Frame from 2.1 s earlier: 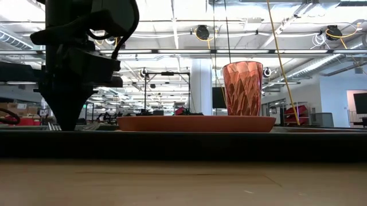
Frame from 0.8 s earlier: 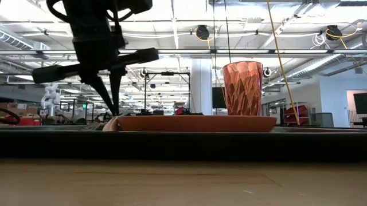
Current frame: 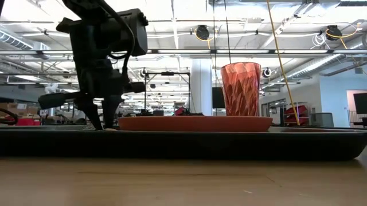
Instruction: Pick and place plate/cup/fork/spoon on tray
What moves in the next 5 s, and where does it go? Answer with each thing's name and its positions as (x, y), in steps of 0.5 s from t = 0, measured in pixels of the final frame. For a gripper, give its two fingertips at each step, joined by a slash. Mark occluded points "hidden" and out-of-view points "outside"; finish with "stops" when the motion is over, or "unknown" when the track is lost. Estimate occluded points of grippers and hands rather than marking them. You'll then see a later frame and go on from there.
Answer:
fork with wooden handle: (107, 129) (100, 129) (100, 129) (100, 129) (98, 129) (96, 129) (96, 129) (94, 129) (89, 129) stops
metal spoon: (87, 128) (81, 128) (81, 128) (81, 128) (79, 128) (79, 128) (79, 128) (78, 128) (74, 128) stops
robot's left gripper: (105, 141)/(98, 143) (114, 131)/(94, 138) (125, 108)/(105, 117) (125, 112)/(108, 121) (111, 121)/(92, 130) (112, 121)/(93, 130) (114, 123)/(95, 132) (112, 124)/(96, 132) (101, 125)/(85, 133) (107, 125)/(93, 133) (110, 132)/(97, 140)

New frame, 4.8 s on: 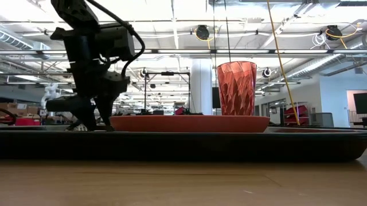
fork with wooden handle: (86, 130) (89, 130) (110, 131) (126, 132) (135, 133) stops
terracotta plate: (190, 124) (193, 124) (222, 125) (245, 125) (259, 125) stops
faceted copper cup: (237, 94) (240, 94) (263, 93) (276, 91) (283, 90) stops
black tray: (175, 144) (178, 144) (192, 146) (201, 149) (206, 151) stops
metal spoon: (73, 128) (77, 128) (91, 129) (101, 130) (108, 130) stops
robot's left gripper: (110, 127)/(97, 135) (112, 133)/(99, 141) (130, 129)/(119, 138) (132, 115)/(129, 117) (149, 21)/(147, 18) outside outside outside outside outside outside
robot's right gripper: outside outside outside outside outside outside (142, 39)/(148, 43) (116, 51)/(124, 57) (126, 64)/(133, 68) (146, 107)/(153, 108) (136, 120)/(144, 121)

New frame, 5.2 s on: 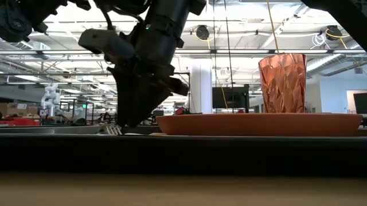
fork with wooden handle: (135, 133) (135, 133) (141, 133) (141, 133) (141, 133) (140, 133) (140, 134) (141, 133) (144, 131) (140, 89) (125, 53)
terracotta plate: (259, 125) (260, 125) (259, 125) (259, 125) (259, 125) (259, 125) (266, 125) (275, 125) (282, 125) (287, 125) (287, 125)
robot's right gripper: (124, 125)/(133, 127) (117, 143)/(127, 144) (88, 126)/(100, 131) (109, 116)/(118, 120) (130, 122)/(138, 124) (118, 125)/(136, 129) (120, 140)/(137, 144) (130, 143)/(139, 145) (133, 143)/(135, 143) (136, 78)/(136, 78) (126, 59)/(128, 60)

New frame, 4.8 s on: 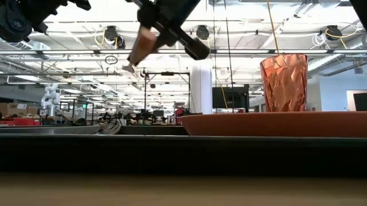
fork with wooden handle: (138, 53) (104, 54) (9, 121) hidden hidden hidden hidden hidden hidden hidden hidden
robot's left gripper: outside outside outside outside (97, 3)/outside outside (123, 25)/(119, 21) (68, 56)/(62, 52) (63, 10)/outside outside outside
robot's right gripper: (132, 61)/(133, 62) (110, 68)/(111, 70) (141, 110)/(141, 110) (138, 103)/(138, 103) (117, 50)/(117, 50) (144, 10)/(144, 10) outside outside outside outside outside

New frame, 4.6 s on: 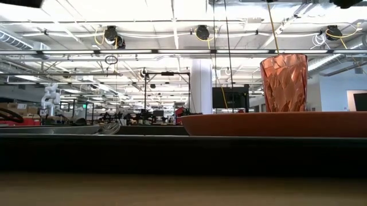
fork with wooden handle: hidden hidden hidden hidden hidden hidden (120, 88) (119, 106) (120, 128) (118, 130) (116, 133)
robot's left gripper: outside outside outside outside outside (55, 77)/(48, 77) (135, 92)/(129, 92) (138, 110)/(133, 110) (130, 131)/(125, 131) (126, 141)/(122, 141) (124, 143)/(119, 143)

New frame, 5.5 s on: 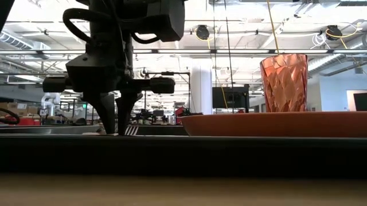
terracotta plate: (287, 125) (287, 125) (287, 125) (287, 125) (287, 125) (287, 125) (288, 125) (290, 125) (291, 125) (295, 125) (297, 125)
faceted copper cup: (284, 90) (284, 90) (284, 90) (284, 90) (284, 90) (284, 90) (285, 90) (286, 90) (287, 90) (291, 90) (292, 90)
black tray: (208, 151) (208, 151) (208, 151) (208, 151) (208, 151) (208, 151) (209, 151) (209, 151) (210, 152) (214, 152) (216, 152)
metal spoon: (108, 130) (108, 130) (108, 130) (107, 130) (107, 130) (107, 130) (108, 130) (109, 130) (111, 130) (114, 130) (115, 130)
robot's left gripper: (116, 145)/(111, 145) (127, 145)/(109, 146) (145, 114)/(125, 115) (131, 93)/(115, 94) (91, 121)/(79, 120) (95, 125)/(82, 124) (99, 127)/(87, 126) (101, 128)/(89, 128) (104, 128)/(91, 128) stops

